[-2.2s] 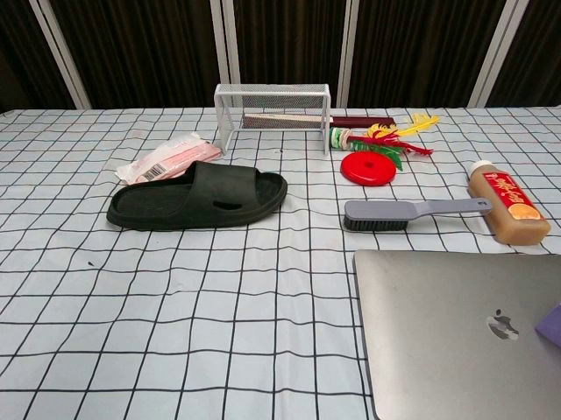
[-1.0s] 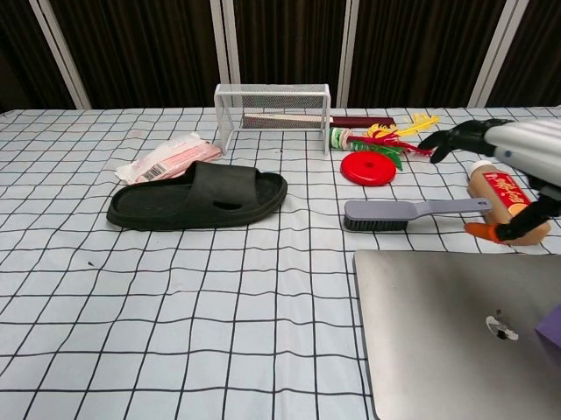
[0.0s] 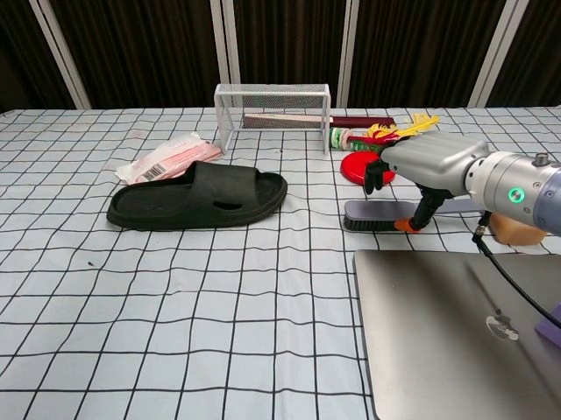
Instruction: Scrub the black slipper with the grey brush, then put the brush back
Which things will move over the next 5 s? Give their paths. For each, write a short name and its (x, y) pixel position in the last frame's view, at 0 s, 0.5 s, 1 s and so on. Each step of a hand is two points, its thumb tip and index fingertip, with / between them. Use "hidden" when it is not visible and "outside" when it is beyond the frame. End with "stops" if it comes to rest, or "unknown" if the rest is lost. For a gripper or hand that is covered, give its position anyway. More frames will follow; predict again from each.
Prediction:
grey brush: (410, 213) (410, 213) (408, 214) (407, 214) (408, 215) (410, 214) (412, 198) (398, 176) (363, 159) (341, 157) (328, 155)
left robot hand: outside outside outside outside outside outside outside outside (38, 213)/(64, 167) (100, 220)/(142, 181) (114, 247)/(154, 211)
right robot hand: (394, 224)/(368, 193) (402, 226)/(376, 197) (395, 228)/(374, 203) (388, 228)/(373, 207) (388, 229)/(375, 207) (388, 228)/(376, 205) (391, 213)/(380, 189) (378, 191)/(366, 167) (342, 174)/(330, 149) (319, 171)/(309, 146) (307, 169)/(296, 144)

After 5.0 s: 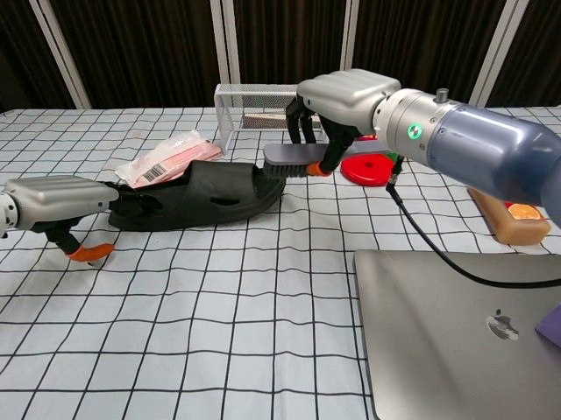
grey brush: (328, 155) (300, 136) (279, 165) (261, 172) (266, 171) (293, 167) (289, 173) (286, 178) (303, 175) (312, 164) (373, 168)
black slipper: (199, 198) (202, 195) (202, 194) (209, 197) (224, 204) stops
pink and white packet: (168, 161) (170, 158) (171, 158) (172, 160) (170, 167) (168, 170) stops
left robot hand: (114, 247)/(154, 211) (120, 244)/(159, 208) (122, 243)/(160, 207) (130, 248)/(168, 210) (142, 258)/(181, 218) (141, 264)/(182, 223) (142, 265)/(184, 223) (144, 264)/(184, 223) (144, 263)/(184, 223) (140, 284)/(183, 218) (69, 250)/(121, 179)
right robot hand: (307, 169)/(296, 144) (277, 148)/(270, 123) (256, 177)/(249, 153) (239, 184)/(232, 160) (244, 182)/(238, 157) (271, 179)/(266, 155) (267, 186)/(260, 161) (265, 191)/(257, 165) (281, 185)/(275, 160) (292, 176)/(286, 150) (354, 180)/(346, 155)

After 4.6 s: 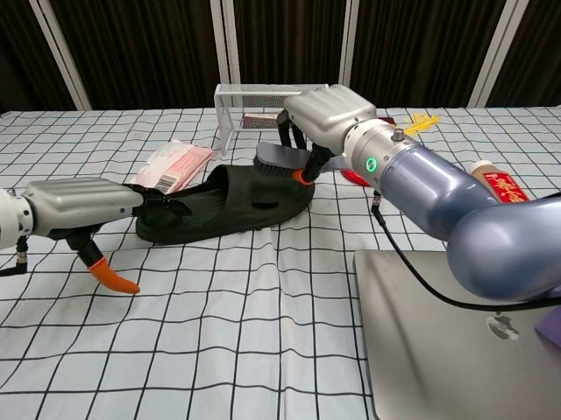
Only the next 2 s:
grey brush: (313, 162) (388, 170) (439, 184) (448, 198) (447, 198)
left robot hand: (139, 291)/(183, 216) (52, 240)/(105, 170) (0, 210)/(51, 142) (0, 211)/(33, 143) (0, 212)/(23, 144)
right robot hand: (294, 174)/(287, 148) (369, 182)/(361, 157) (421, 198)/(411, 173) (427, 210)/(407, 173) (422, 204)/(387, 150)

